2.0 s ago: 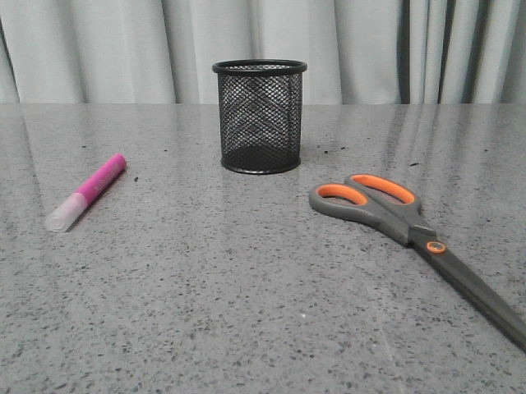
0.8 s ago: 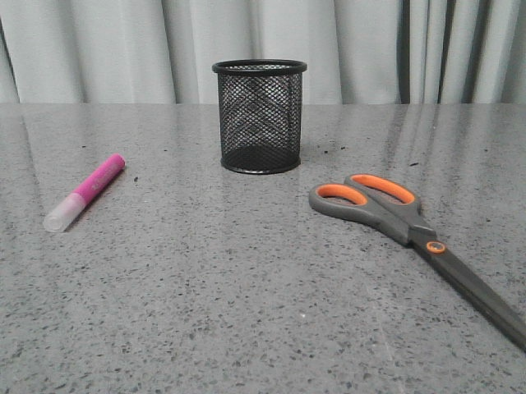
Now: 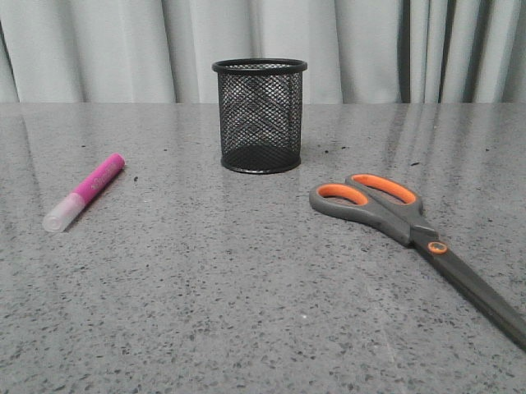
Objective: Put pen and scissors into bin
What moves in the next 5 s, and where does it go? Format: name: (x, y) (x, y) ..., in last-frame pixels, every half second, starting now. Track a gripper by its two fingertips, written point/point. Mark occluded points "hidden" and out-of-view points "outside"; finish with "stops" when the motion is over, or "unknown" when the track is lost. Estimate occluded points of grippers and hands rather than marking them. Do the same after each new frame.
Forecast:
pink pen: (85, 192) (85, 192) (85, 192) (85, 192) (63, 190) hidden (261, 0) (264, 31) (256, 69) (249, 100) (256, 100)
robot's left gripper: outside outside/(21, 59) (67, 141)/(102, 136) (92, 178)/(125, 176) (118, 179)/(127, 178) outside outside outside outside outside outside

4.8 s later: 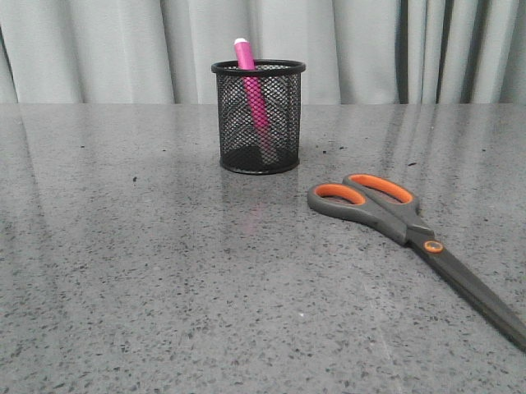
pink pen: (256, 100) (256, 100) (256, 100) (256, 100) (256, 100) (256, 100) (256, 100) (256, 100) (252, 100) (245, 99) (244, 99)
grey and orange scissors: (413, 236) (413, 236) (413, 236) (401, 239) (370, 165) hidden (280, 0) (276, 18) (265, 40) (252, 59) (249, 62)
robot's right gripper: outside (429, 127)/(482, 124) (389, 216)/(443, 200) (381, 260)/(432, 242) (379, 236)/(403, 229) outside outside (261, 1)/outside (254, 50)/(268, 48) (238, 39)/(269, 36) outside

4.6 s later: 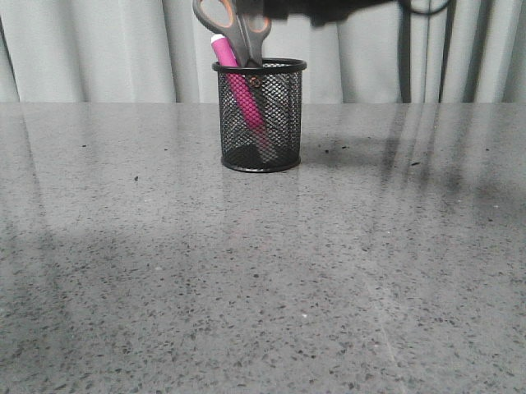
robot's right gripper: (239, 8)/(273, 7) outside outside outside outside outside outside outside outside outside outside

